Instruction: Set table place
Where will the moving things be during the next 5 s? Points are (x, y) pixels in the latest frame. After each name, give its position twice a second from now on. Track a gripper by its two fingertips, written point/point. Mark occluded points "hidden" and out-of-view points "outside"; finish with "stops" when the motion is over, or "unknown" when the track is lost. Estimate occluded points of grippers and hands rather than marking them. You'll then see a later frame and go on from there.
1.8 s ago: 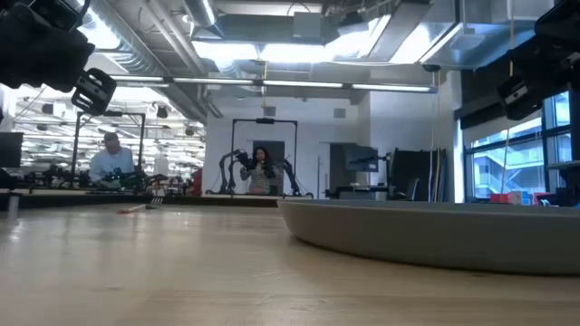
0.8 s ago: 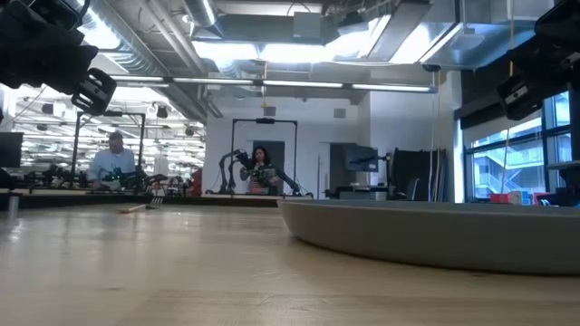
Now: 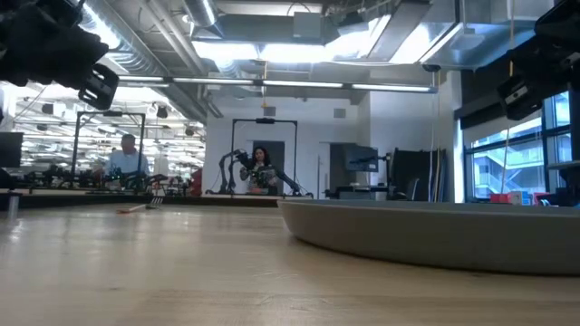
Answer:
grey plate: (446, 235) (446, 235) (446, 235) (446, 235) (446, 235) (446, 235) (446, 235) (446, 235) (436, 218) (385, 132) (335, 46)
robot's left gripper: (106, 45)/(101, 41) (142, 68)/(142, 68) (152, 80)/(152, 79) (150, 79)/(150, 77) (149, 78)/(145, 69) (152, 85)/(151, 77) (152, 81)/(151, 73) stops
robot's right gripper: (535, 34)/(509, 55) (524, 3)/(500, 24) outside outside (398, 7)/(394, 23) (400, 53)/(398, 66) (453, 143)/(458, 148) (461, 190)/(468, 195) (467, 211)/(475, 218) (455, 214)/(455, 215) (348, 61)/(348, 61)

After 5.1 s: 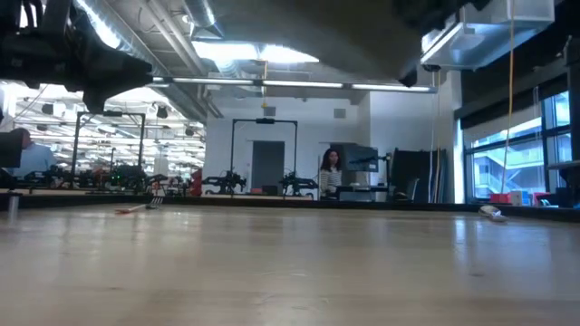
grey plate: (324, 29) (276, 178) (261, 217) stops
purple bowl: hidden hidden hidden hidden hidden hidden hidden hidden hidden (57, 117) (217, 43)
robot's left gripper: (152, 77)/(151, 68) (151, 50)/(150, 43) (151, 58)/(149, 53) (151, 60)/(150, 53) (135, 5)/outside (122, 27)/(117, 21) outside (9, 115)/outside (28, 173)/outside (83, 96)/(82, 96) (219, 78)/(220, 78)
robot's right gripper: (347, 76)/(347, 76) (322, 175)/(322, 175) (318, 203)/(319, 204) (308, 180)/(310, 182) (283, 107)/(284, 110) (290, 111)/(291, 113) (289, 111)/(291, 113) (289, 110)/(290, 113) (289, 108)/(290, 111) (295, 104)/(295, 107) (351, 45)/(351, 48)

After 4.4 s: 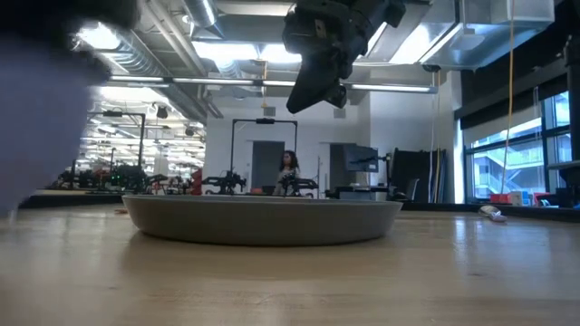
purple bowl: (25, 131) (185, 58) (245, 115) (266, 169) stops
robot's left gripper: (46, 129)/(45, 129) (209, 70)/(209, 69) (252, 130)/(252, 129) (255, 187)/(256, 187) (257, 163)/(259, 160) (216, 86)/(219, 81) (166, 94)/(169, 94) (131, 164)/(137, 165) (135, 184)/(143, 185) (139, 192)/(152, 192) (143, 210)/(155, 211)
robot's right gripper: (289, 108)/(290, 110) (341, 62)/(341, 64) (380, 18)/(379, 22) (386, 18)/(385, 22) (387, 18)/(386, 22) (384, 27)/(383, 31) (382, 63)/(382, 66) (376, 64)/(377, 65) stops

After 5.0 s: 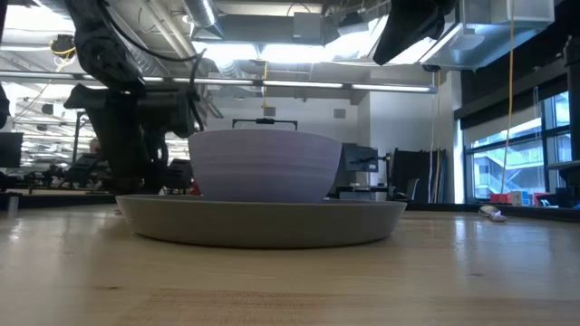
fork with red handle: (140, 207) (137, 208) (132, 182) (113, 171) (80, 204) (77, 222) (72, 221) stops
robot's left gripper: (143, 210)/(155, 211) (147, 209)/(148, 209) (174, 164)/(174, 164) (140, 173)/(141, 173) (109, 217)/(110, 217) (113, 217)/(120, 217) (119, 196)/(127, 196) (125, 132)/(132, 133) (148, 104)/(155, 105) (173, 105)/(179, 105) (205, 77)/(211, 77)
robot's right gripper: (377, 63)/(378, 65) (378, 64)/(379, 66) (383, 67)/(384, 68) (396, 66)/(396, 67) (403, 59)/(403, 61) (403, 59)/(403, 61) (403, 60)/(403, 61) (425, 64)/(424, 65) (480, 47)/(480, 47) (490, 104)/(492, 105) (474, 168)/(477, 169)

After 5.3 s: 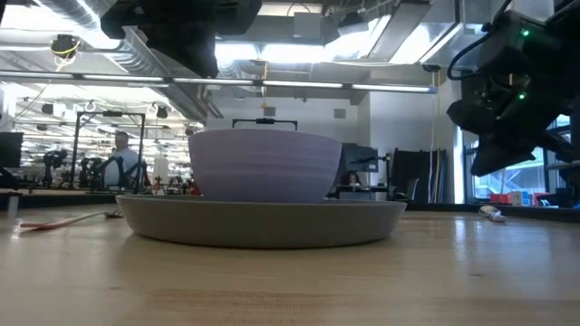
robot's left gripper: (206, 76)/(212, 76) (200, 74)/(205, 75) (198, 74)/(203, 75) (198, 74)/(203, 75) (198, 74)/(203, 74) (201, 69)/(206, 70) (203, 67)/(208, 67) stops
robot's right gripper: (472, 175)/(476, 176) (470, 176)/(474, 177) (471, 176)/(475, 177) (461, 171)/(466, 173) (453, 168)/(464, 172) (450, 164)/(461, 169) (448, 161)/(459, 166) (442, 162)/(454, 167) (472, 188)/(487, 191) (496, 208)/(512, 209) (488, 210)/(504, 212)

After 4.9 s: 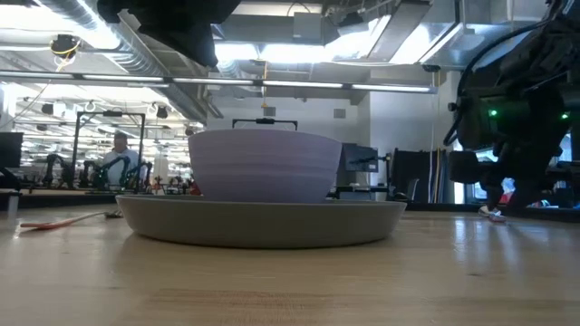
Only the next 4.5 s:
spoon with pale handle: (492, 214) (492, 214) (496, 214) (490, 212) (444, 178) (400, 101) (367, 91) (335, 82) (335, 97) (327, 109)
robot's left gripper: (206, 64)/(212, 64) (206, 64)/(212, 64) (207, 63)/(213, 63) (208, 62)/(214, 62) (209, 61)/(214, 62) (208, 62)/(213, 63) (216, 15)/(221, 14) (173, 3)/(177, 2) (150, 23)/(153, 20) (161, 6)/(164, 3)
robot's right gripper: (491, 211)/(507, 212) (484, 206)/(500, 209) (490, 216)/(506, 219) (494, 220)/(501, 220) (436, 191)/(442, 191) (374, 88)/(377, 90) (355, 78)/(357, 80) (326, 89)/(328, 93) (326, 93)/(328, 97) (312, 119)/(315, 122)

